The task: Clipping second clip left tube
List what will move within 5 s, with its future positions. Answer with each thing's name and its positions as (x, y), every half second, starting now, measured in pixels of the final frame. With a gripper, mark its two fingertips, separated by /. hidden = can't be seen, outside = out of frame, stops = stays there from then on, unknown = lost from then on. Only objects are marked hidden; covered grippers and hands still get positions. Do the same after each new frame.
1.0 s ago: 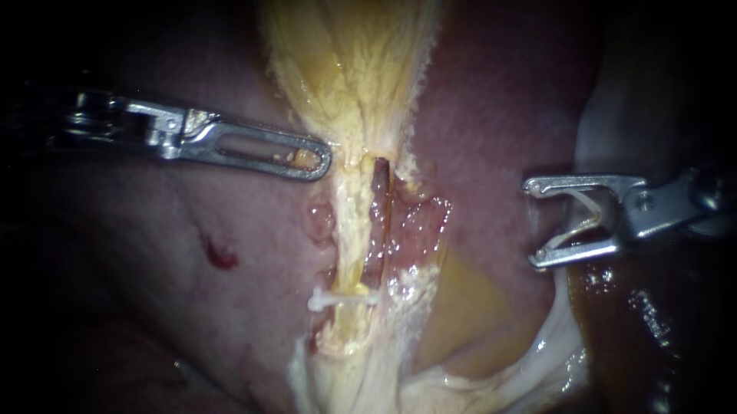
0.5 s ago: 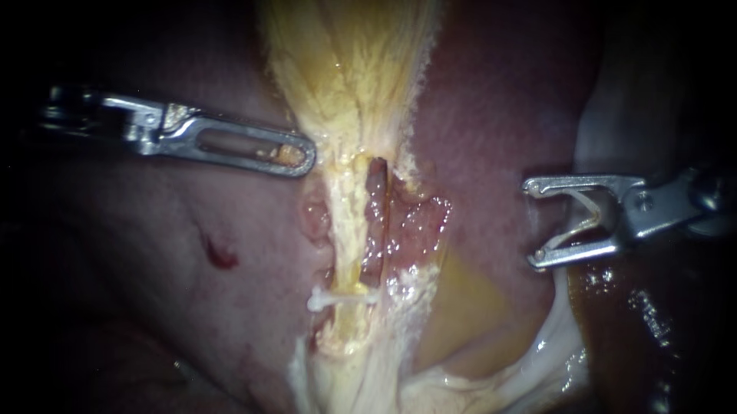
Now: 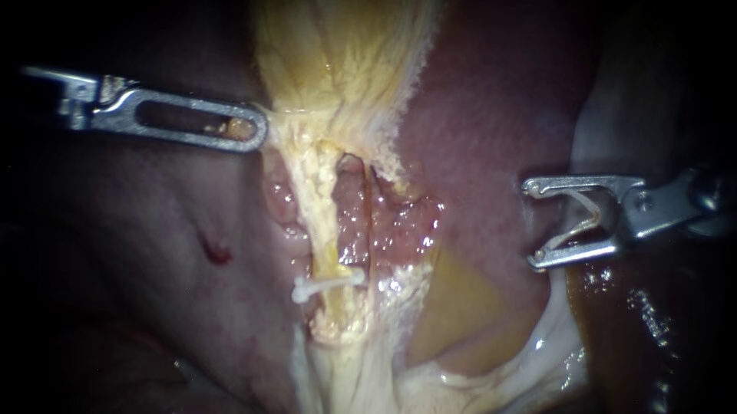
translucent surgical clip: (569, 221) (485, 248) (410, 272) (377, 277) (379, 269) (360, 273) (330, 279) (316, 285) (315, 294) (309, 306) (304, 318)
white surgical clip: (328, 284) (328, 284) (328, 284) (328, 284) (328, 284) (326, 284) (316, 287) (313, 290) (311, 296) (306, 306) (301, 315)
right gripper: (525, 186)/(531, 263) (443, 216)/(447, 291) (370, 243)/(371, 314) (342, 251)/(339, 318) (342, 242)/(344, 306) (328, 245)/(326, 311) (307, 250)/(295, 316) (291, 259)/(281, 320) (281, 272)/(279, 330) (268, 285)/(275, 342) (256, 299)/(271, 355)

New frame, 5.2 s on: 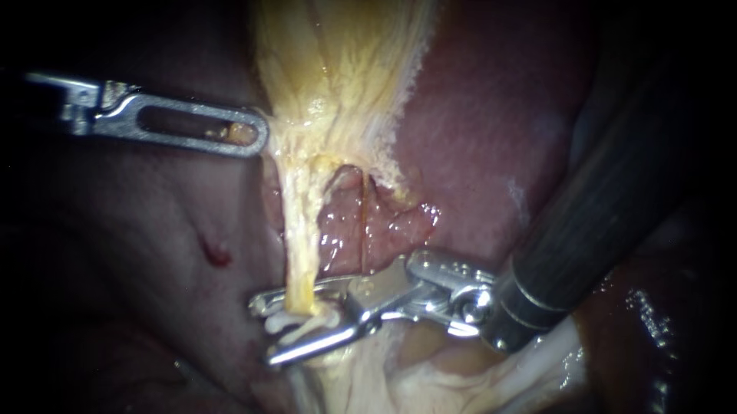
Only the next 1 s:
right gripper: (251, 305)/(269, 360) (249, 312)/(260, 344) (248, 319)/(252, 331)

